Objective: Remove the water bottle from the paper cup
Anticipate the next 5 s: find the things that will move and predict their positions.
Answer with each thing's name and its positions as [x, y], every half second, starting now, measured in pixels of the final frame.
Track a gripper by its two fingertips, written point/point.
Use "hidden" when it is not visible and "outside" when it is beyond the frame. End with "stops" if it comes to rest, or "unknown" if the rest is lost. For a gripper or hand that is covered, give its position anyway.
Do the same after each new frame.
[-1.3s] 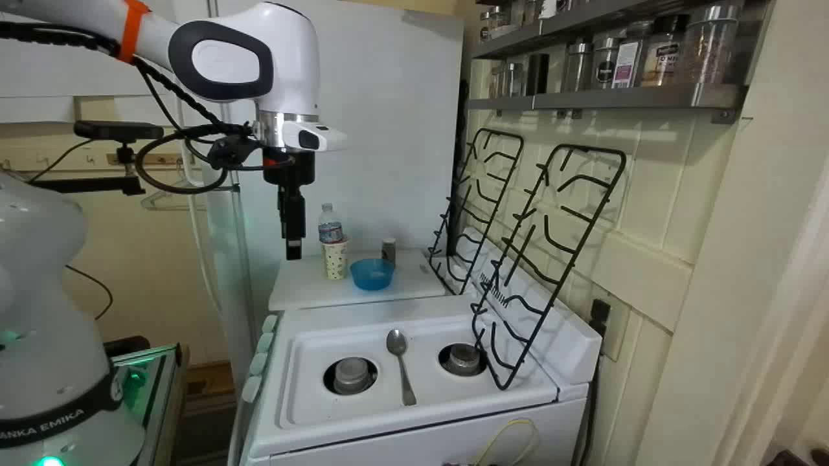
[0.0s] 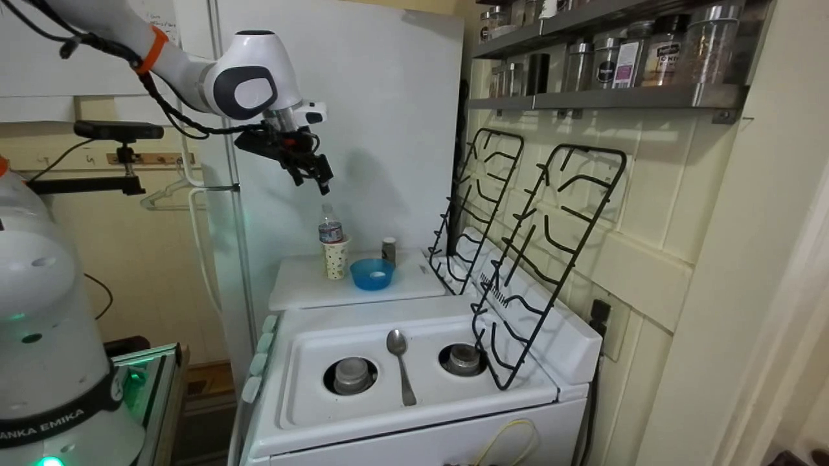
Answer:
gripper: [326, 193]/[302, 186] [336, 205]/[310, 198] [339, 209]/[322, 206] [340, 206]/[325, 205] [329, 209]/[320, 208] [330, 203]/[321, 202] [333, 168]/[324, 167] [335, 193]/[311, 188] [338, 211]/[310, 204] [338, 213]/[317, 208] [337, 212]/[322, 210]

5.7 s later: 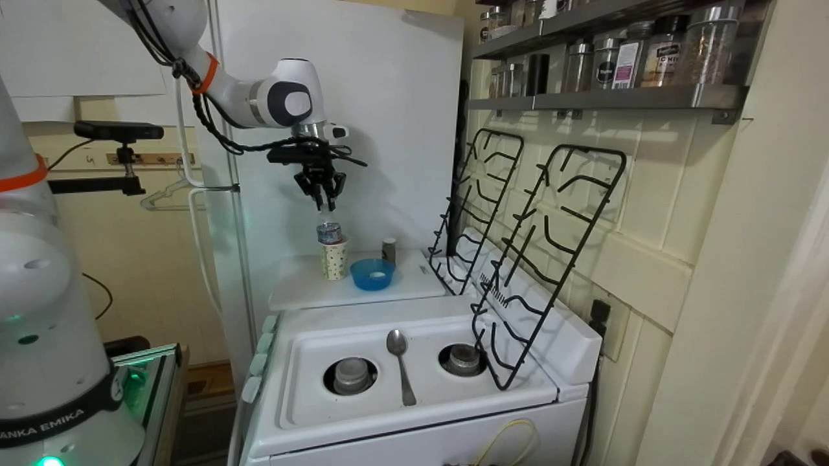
clear plastic water bottle: [330, 239] [334, 226] [331, 209] [321, 216] [316, 223] [328, 240] [332, 255] [331, 264] [328, 267] [328, 263] [330, 253]
polka dot paper cup: [334, 259] [337, 246] [333, 228] [322, 235] [317, 243] [331, 262] [337, 278] [337, 288] [333, 291] [329, 285] [329, 274]
gripper: [333, 209]/[323, 209] [335, 197]/[325, 197] [333, 174]/[323, 173] [330, 184]/[320, 182] [324, 191]/[314, 189] [335, 205]/[325, 204] [335, 224]/[325, 224] [331, 229]/[320, 229] [329, 230]/[318, 231] [331, 229]/[321, 229] [348, 213]/[339, 212]

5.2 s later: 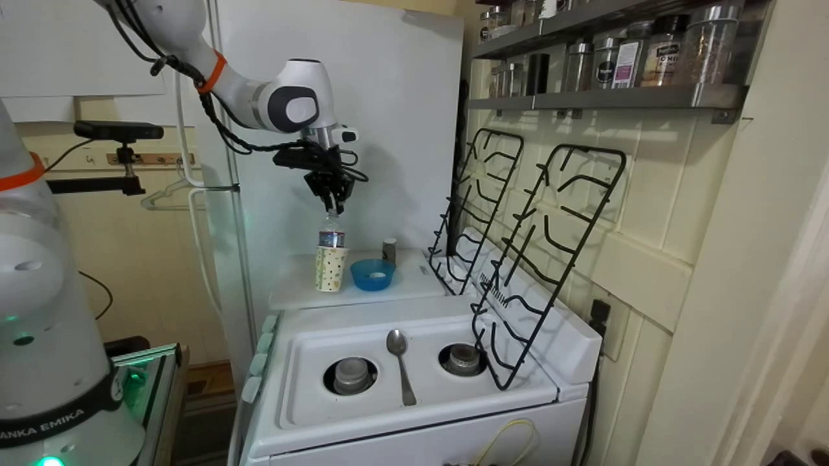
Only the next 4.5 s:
clear plastic water bottle: [332, 249] [329, 254] [326, 259] [324, 265] [321, 272] [319, 279] [319, 285] [329, 290] [340, 294] [346, 296]
polka dot paper cup: [330, 268] [329, 275] [329, 283] [327, 290] [324, 298] [320, 305] [319, 312] [331, 310] [342, 309] [348, 308]
gripper: [342, 213]/[332, 211] [320, 213]/[309, 210] [321, 213]/[309, 211] [329, 223]/[317, 222] [323, 242]/[311, 239] [320, 244]/[308, 243] [331, 239]/[320, 238] [332, 240]/[321, 239] [339, 241]/[324, 239] [344, 232]/[317, 225]

